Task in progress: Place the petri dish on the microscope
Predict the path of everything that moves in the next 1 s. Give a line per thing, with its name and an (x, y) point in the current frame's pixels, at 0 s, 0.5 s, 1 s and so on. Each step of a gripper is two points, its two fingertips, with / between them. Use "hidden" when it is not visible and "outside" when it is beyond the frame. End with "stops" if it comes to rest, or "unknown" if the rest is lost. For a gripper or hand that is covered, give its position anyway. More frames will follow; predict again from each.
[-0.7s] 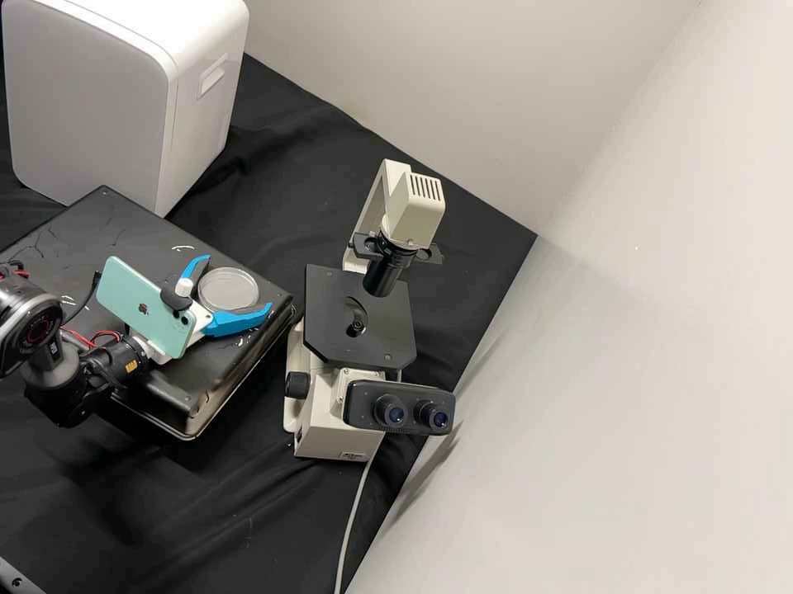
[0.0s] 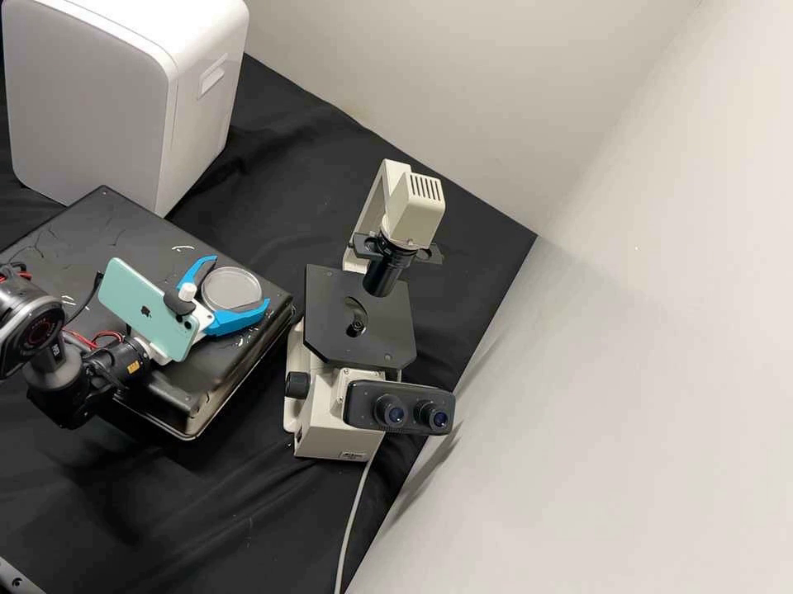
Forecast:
clear round petri dish: (230, 291) (231, 297) (233, 311)
blue robot gripper: (216, 257)/(269, 299) (217, 262)/(270, 305) (220, 274)/(271, 319)

